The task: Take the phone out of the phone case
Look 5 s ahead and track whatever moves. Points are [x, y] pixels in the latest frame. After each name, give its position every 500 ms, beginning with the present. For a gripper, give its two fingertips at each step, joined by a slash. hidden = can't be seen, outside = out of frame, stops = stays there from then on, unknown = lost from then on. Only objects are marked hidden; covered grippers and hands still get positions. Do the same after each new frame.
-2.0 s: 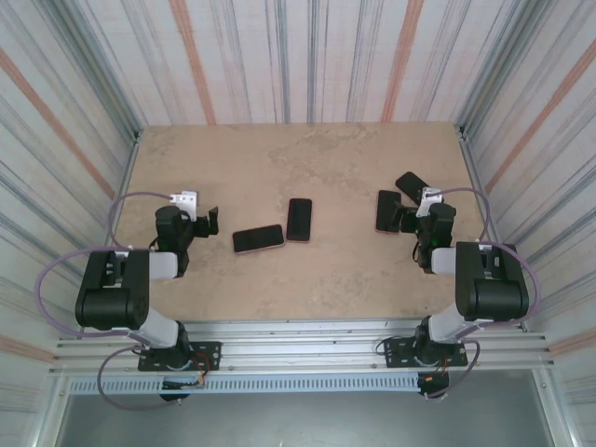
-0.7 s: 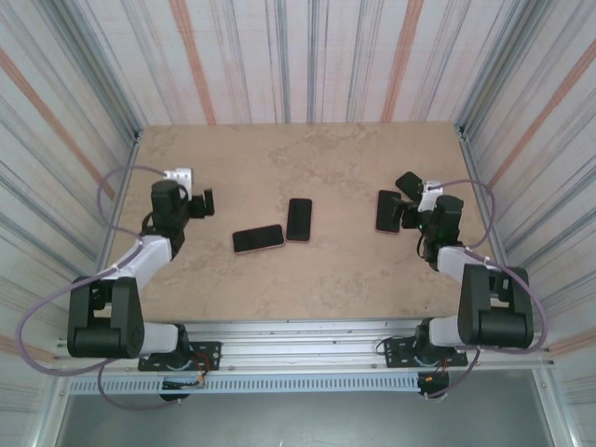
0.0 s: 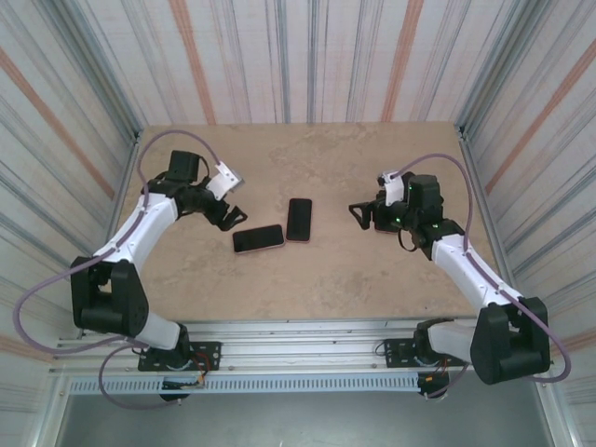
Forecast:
black phone: [258, 238] [258, 238] [258, 238] [258, 238] [257, 237] [258, 220] [262, 201] [265, 192] [266, 189] [268, 186] [274, 171]
pink phone case: [258, 238] [258, 238] [258, 238] [258, 238] [257, 237] [258, 220] [262, 201] [265, 192] [266, 189] [268, 186] [274, 171]
robot's left gripper: [226, 197]/[246, 218] [250, 216]/[260, 241] [255, 220]/[262, 246] [255, 227]/[261, 253] [258, 228]/[262, 249] [252, 212]/[264, 229] [248, 195]/[271, 200] [253, 189]/[277, 190] [255, 187]/[279, 187] [251, 177]/[282, 175] [244, 158]/[264, 149]
robot's right gripper: [350, 208]/[376, 198] [324, 229]/[346, 215] [319, 241]/[341, 226] [321, 244]/[344, 229] [320, 247]/[343, 235] [313, 241]/[336, 235] [291, 226]/[311, 225] [272, 210]/[283, 212] [268, 205]/[270, 206] [273, 203]/[274, 204] [281, 187]/[282, 187]

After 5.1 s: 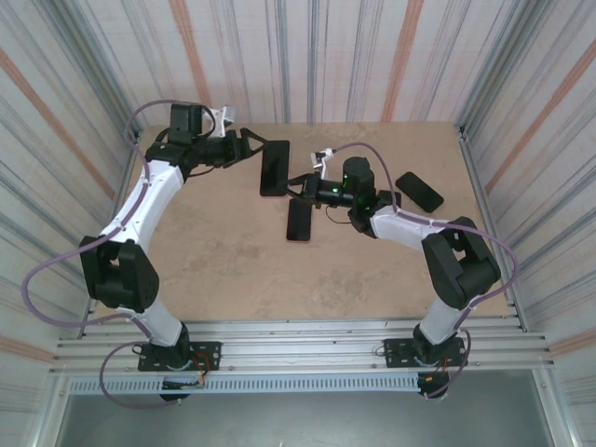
black phone: [275, 169] [274, 161] [275, 155] [274, 156] [275, 158] [280, 149] [277, 147] stops
pink phone case: [275, 169] [274, 161] [275, 155] [274, 157] [275, 159] [280, 149] [277, 147] stops
robot's left gripper: [250, 153]/[266, 144] [266, 149]/[273, 143] [271, 143]/[272, 140] [272, 139]/[274, 137] [271, 140]/[272, 138] [268, 131]/[269, 129] [262, 132]/[263, 130] [262, 131]/[263, 129] [262, 129]/[262, 127] [264, 131]/[264, 129] [262, 116]/[262, 115]
robot's right gripper: [280, 185]/[281, 186] [279, 177]/[279, 178] [279, 174]/[279, 175] [278, 176]/[278, 177] [282, 177]/[281, 184] [276, 184]/[279, 188] [277, 177]/[279, 180] [275, 172]/[276, 174] [276, 172]/[276, 172] [275, 180]/[275, 181] [286, 187]/[292, 187]

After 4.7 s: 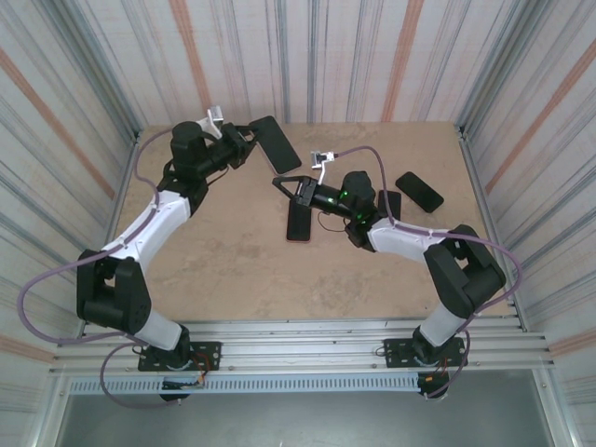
robot's left gripper: [261, 130]/[262, 128] [261, 117]/[262, 117] [268, 123]/[268, 124] [268, 125]/[268, 126] [272, 127]/[272, 128] [271, 126]/[271, 127] [271, 128]/[271, 129] [270, 129]/[270, 130] [270, 126]/[270, 127] [273, 124]/[273, 125] [278, 130]/[278, 130]
robot's right gripper: [275, 181]/[277, 181] [289, 190]/[296, 185] [288, 193]/[292, 184] [280, 191]/[281, 184] [279, 189]/[279, 185] [278, 190]/[278, 187] [279, 189]/[279, 187] [282, 190]/[282, 187] [280, 187]/[280, 185] [281, 177]/[281, 176] [284, 170]/[287, 165]

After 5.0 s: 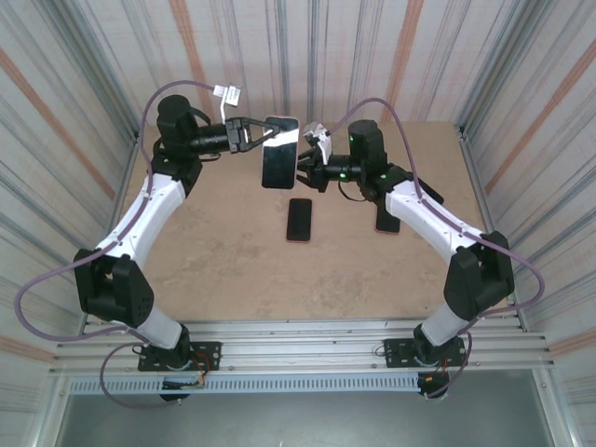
black phone: [280, 153] [276, 146] [275, 144] [275, 142] [275, 139] [279, 140] [284, 142] stops
pink phone case: [280, 153] [276, 146] [275, 144] [275, 142] [275, 140] [279, 141] [284, 144] [287, 147] stops
robot's left gripper: [277, 129]/[277, 129] [269, 125]/[269, 123] [267, 124]/[268, 122] [267, 121]/[267, 119] [267, 120]/[267, 118] [271, 120]/[271, 119] [276, 123]/[276, 121] [278, 130]/[278, 123] [268, 149]/[272, 132] [274, 178]/[276, 159] [284, 174]/[285, 158]
robot's right gripper: [284, 171]/[287, 165] [296, 170]/[302, 166] [297, 166]/[301, 164] [296, 165]/[300, 163] [300, 164]/[303, 162] [297, 164]/[300, 163] [288, 160]/[289, 162] [289, 165]/[289, 166] [295, 157]/[295, 158] [294, 158]/[294, 159] [288, 159]/[289, 160]

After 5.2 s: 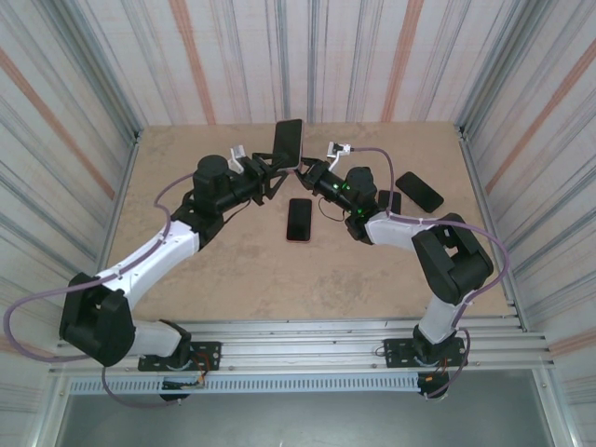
black phone: [287, 145] [285, 145] [283, 144] [280, 146] [257, 142] [221, 166] [205, 190] [202, 199] [204, 204] stops
pink phone case: [289, 147] [288, 147] [286, 148] [284, 154] [292, 162] [288, 163] [257, 177] [241, 192] [237, 197] [233, 201] [231, 203]
robot's left gripper: [285, 172]/[286, 157] [286, 170]/[286, 156] [279, 162]/[279, 155] [277, 158]/[277, 155] [254, 155]/[254, 153] [216, 180]/[217, 178] [200, 199]/[200, 198] [200, 207]/[200, 205] [201, 221]/[203, 209] [198, 220]/[203, 203] [196, 223]/[204, 204]
robot's right gripper: [288, 159]/[289, 160] [286, 159]/[287, 160] [284, 158]/[284, 159] [283, 165]/[284, 166] [292, 176]/[294, 177] [287, 176]/[288, 177] [256, 189]/[257, 190] [244, 204]/[245, 205] [238, 206]/[240, 207] [235, 211]/[237, 212] [231, 213]/[235, 215]

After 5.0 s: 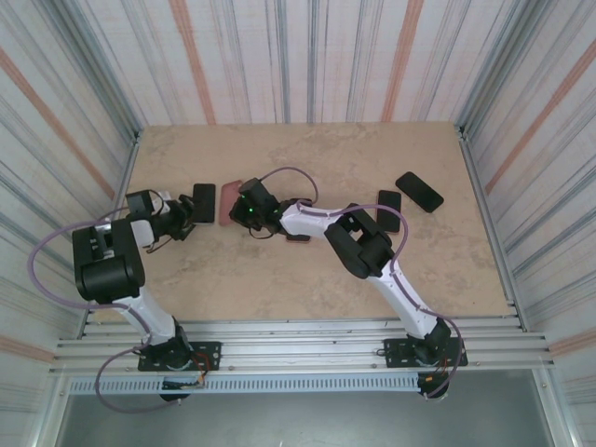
robot's left gripper: [196, 223]/[204, 203] [191, 225]/[202, 204] [187, 230]/[200, 209] [185, 228]/[199, 207] [193, 218]/[208, 200] [222, 220]/[239, 204] [228, 219]/[244, 203] [230, 220]/[246, 204] [230, 220]/[246, 204] [232, 220]/[248, 204] [251, 211]/[266, 199]
robot's right gripper: [231, 214]/[235, 216] [229, 214]/[239, 217] [233, 213]/[242, 214] [234, 212]/[240, 212] [240, 210]/[256, 208] [280, 216]/[308, 216] [284, 222]/[312, 223] [287, 220]/[314, 221] [289, 217]/[312, 217] [293, 220]/[315, 219] [287, 213]/[309, 211]

